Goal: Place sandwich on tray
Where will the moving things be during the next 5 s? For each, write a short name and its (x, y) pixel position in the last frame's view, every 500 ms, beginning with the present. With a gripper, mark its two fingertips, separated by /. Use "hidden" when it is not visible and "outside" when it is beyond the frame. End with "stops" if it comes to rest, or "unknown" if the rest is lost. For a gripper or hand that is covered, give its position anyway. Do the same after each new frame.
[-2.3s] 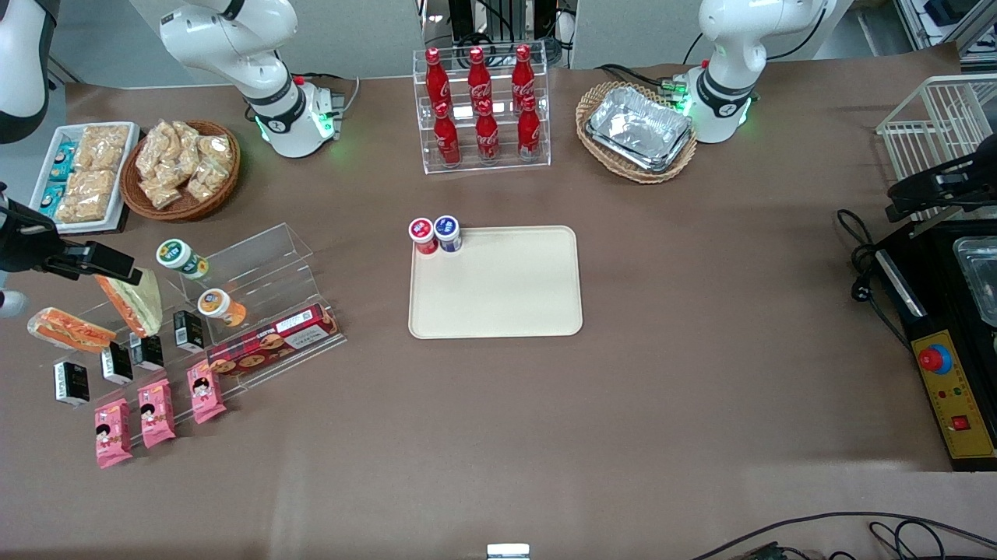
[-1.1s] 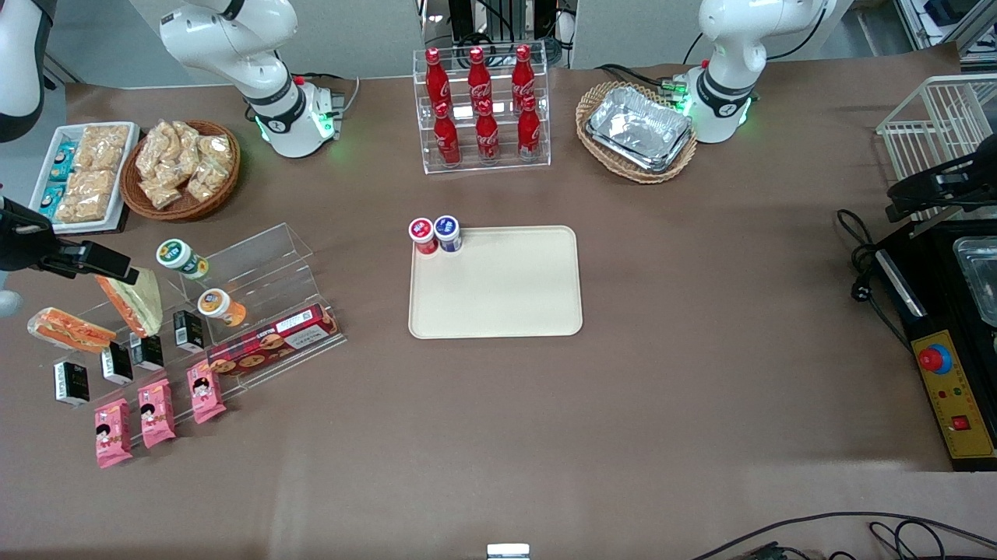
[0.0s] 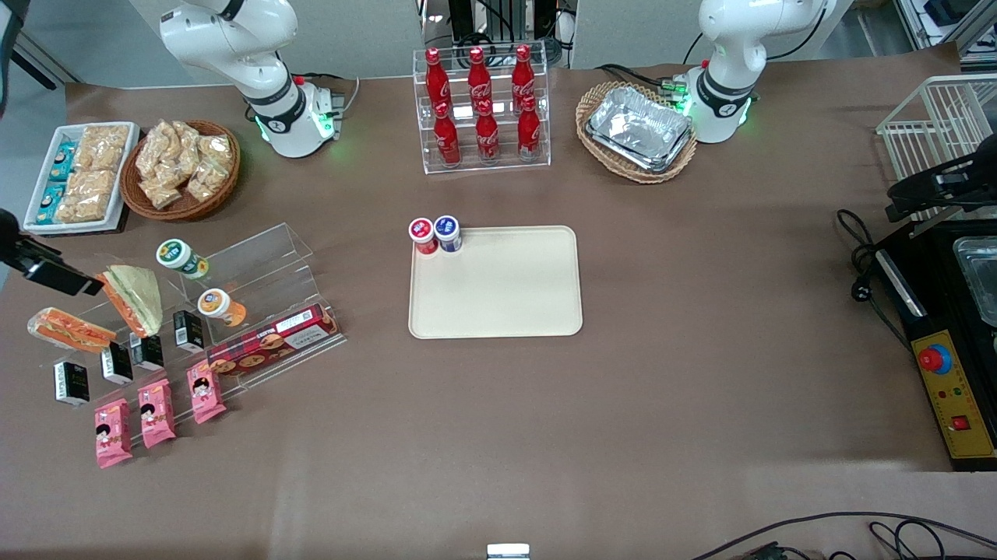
wrapped triangular sandwich: (70, 330) (70, 330) (70, 330) (70, 330) (70, 330) (70, 330) (70, 330) (70, 330) (68, 329) (51, 328) (38, 331)
gripper: (60, 260)/(98, 289) (41, 252)/(66, 292) (17, 255)/(22, 305) outside (19, 304)/outside (29, 313)/outside (50, 306)/(25, 352) (67, 303)/(44, 348) (72, 314)/(58, 344) (43, 319)/(38, 333) (20, 322)/(15, 336)

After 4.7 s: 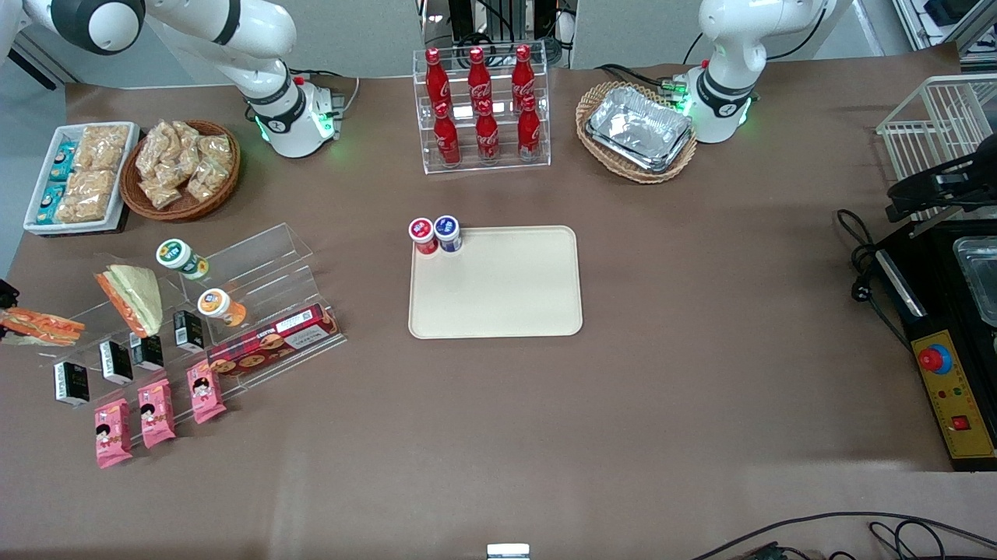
wrapped triangular sandwich: (39, 328) (37, 333) (110, 335) (234, 336) (318, 348) (394, 348) (470, 336) (511, 311) (505, 313) (497, 314) (489, 314)
gripper: (31, 321)/(26, 335) (27, 324)/(24, 339) (106, 328)/(109, 342) (237, 321)/(248, 331) (313, 318)/(329, 315) (371, 329)/(382, 320) (440, 326)/(446, 314) (498, 310)/(499, 299) (494, 314)/(493, 304) (480, 315)/(479, 304) (481, 320)/(478, 291)

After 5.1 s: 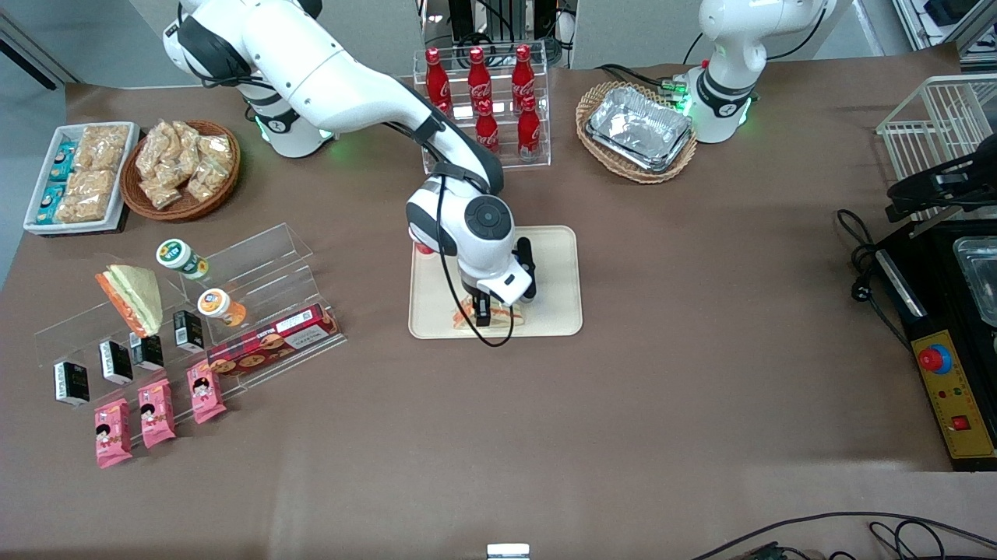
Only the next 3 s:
gripper: (481, 319)/(478, 287) (448, 319)/(455, 276) (285, 342)/(322, 297) (107, 319)/(169, 292) (39, 292)/(101, 291) outside/(46, 279) outside/(50, 279)

